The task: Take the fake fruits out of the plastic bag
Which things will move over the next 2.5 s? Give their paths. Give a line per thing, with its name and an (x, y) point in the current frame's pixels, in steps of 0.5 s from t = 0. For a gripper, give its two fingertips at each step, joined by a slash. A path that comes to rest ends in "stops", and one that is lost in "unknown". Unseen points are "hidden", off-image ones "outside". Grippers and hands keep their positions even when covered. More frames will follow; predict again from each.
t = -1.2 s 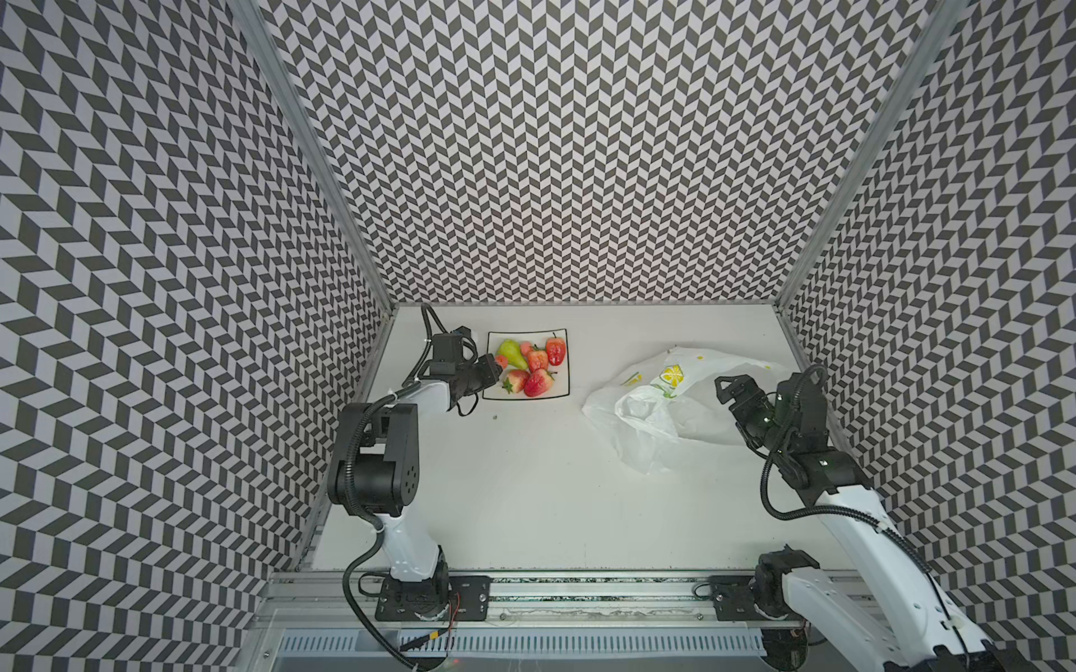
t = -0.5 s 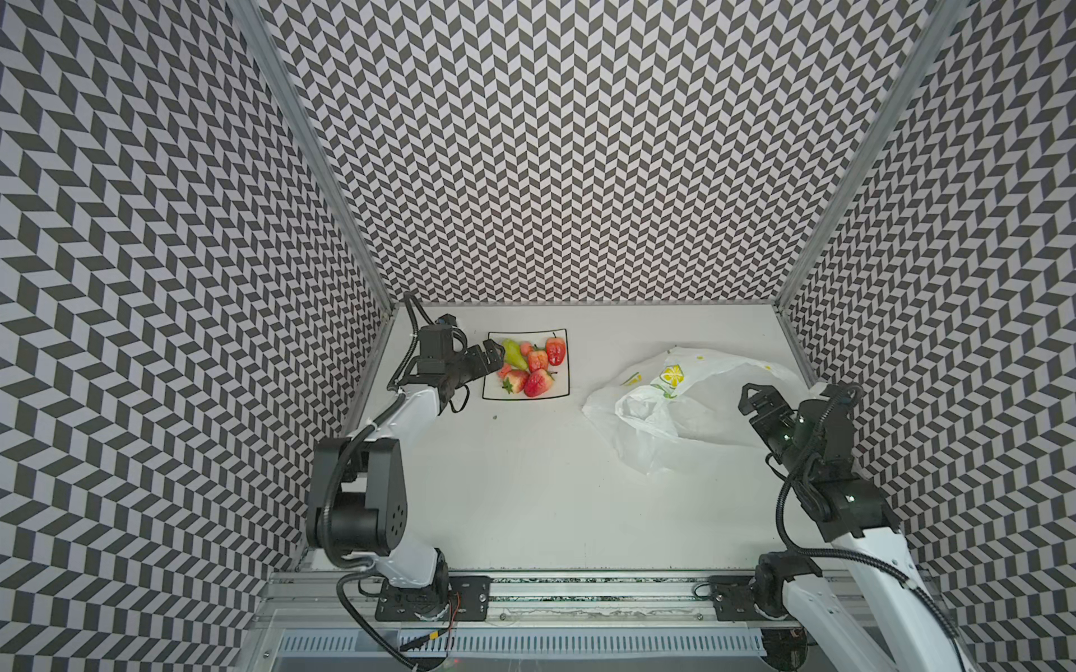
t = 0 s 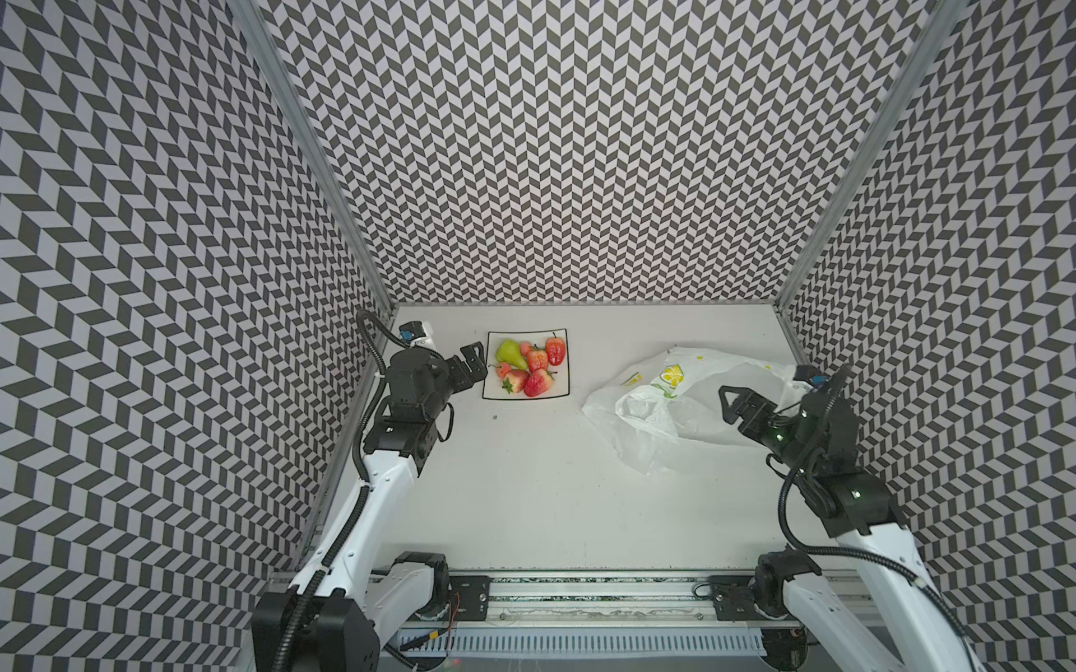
white plastic bag: (693, 407) (696, 407) (704, 362) (709, 343) stops
robot's left gripper: (442, 360)/(481, 345) (442, 383)/(480, 367) (436, 382)/(474, 367) (424, 392)/(464, 377) (423, 400)/(466, 391) (424, 393)/(467, 387)
robot's right gripper: (719, 390)/(750, 407) (648, 421)/(670, 423) (651, 351)/(656, 352) (681, 353)/(714, 355) (736, 397)/(775, 409) (718, 385)/(761, 392)

